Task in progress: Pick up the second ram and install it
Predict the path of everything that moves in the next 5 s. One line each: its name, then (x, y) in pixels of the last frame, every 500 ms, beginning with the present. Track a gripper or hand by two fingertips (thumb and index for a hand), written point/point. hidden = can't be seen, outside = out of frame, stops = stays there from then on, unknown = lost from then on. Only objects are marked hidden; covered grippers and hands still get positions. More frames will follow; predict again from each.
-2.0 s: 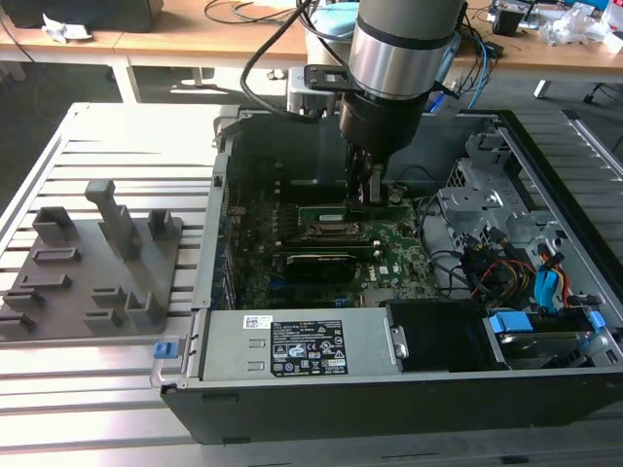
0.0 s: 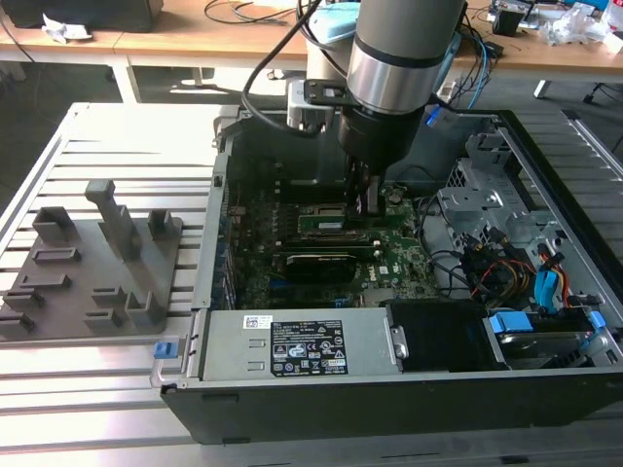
green RAM stick: (352, 224) (352, 226) (351, 228) (350, 230) (349, 229) (348, 228) (346, 227) (345, 227) (341, 228) (337, 229) (333, 231)
gripper: (346, 239)/(347, 241) (346, 241)/(346, 243) (345, 244)/(346, 246) (344, 243)/(344, 245) (342, 236)/(342, 238) (341, 234)/(342, 236) (341, 237)/(341, 239) (340, 240)/(341, 242) (340, 242)/(340, 244) (339, 242)/(339, 245) (331, 243)/(331, 246)

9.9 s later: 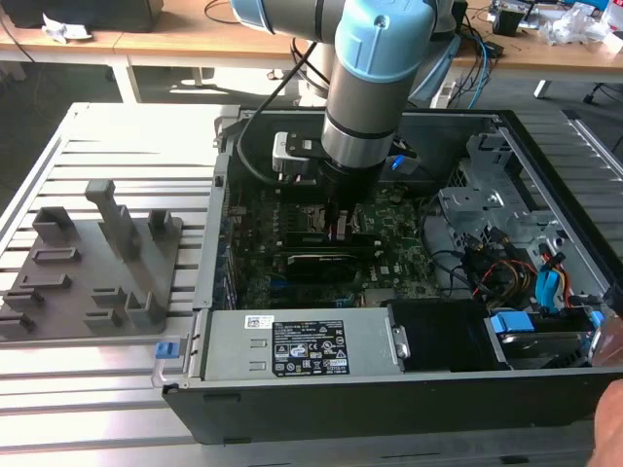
human hand: (596, 360)/(610, 322) (601, 372)/(615, 332) (604, 379)/(618, 338) outside outside outside outside outside outside outside outside
gripper: (327, 254)/(327, 256) (327, 255)/(327, 257) (327, 254)/(327, 256) (327, 255)/(327, 257) (326, 256)/(326, 259) (327, 256)/(327, 259) (328, 246)/(328, 252) (329, 235)/(329, 241) (337, 231)/(337, 231) stops

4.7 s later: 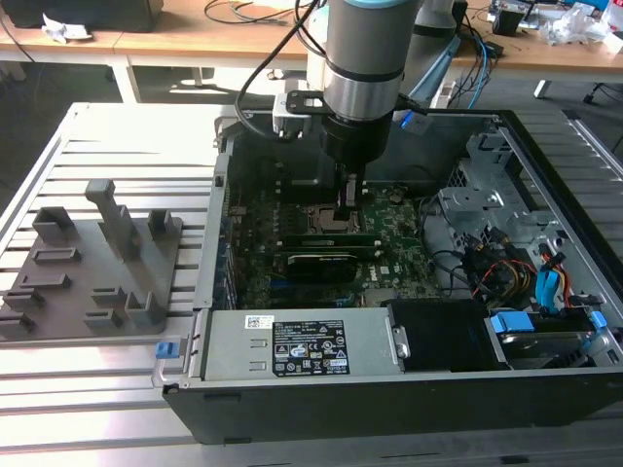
gripper: (337, 231)/(337, 231) (338, 232)/(338, 232) (359, 238)/(359, 239) (364, 246)/(364, 246) (363, 249)/(363, 249) (356, 244)/(356, 245) (323, 246)/(323, 246) (313, 246)/(313, 247) (305, 248)/(305, 248) stops

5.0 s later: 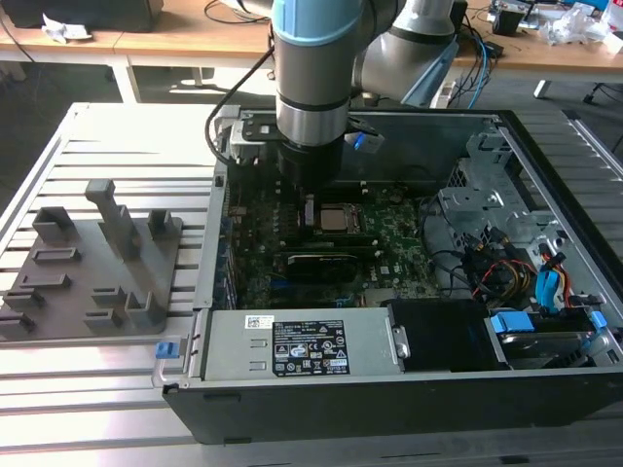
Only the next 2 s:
gripper: (301, 248)/(301, 248) (318, 246)/(318, 247) (325, 242)/(325, 243) (327, 225)/(327, 226) (327, 225)/(327, 225)

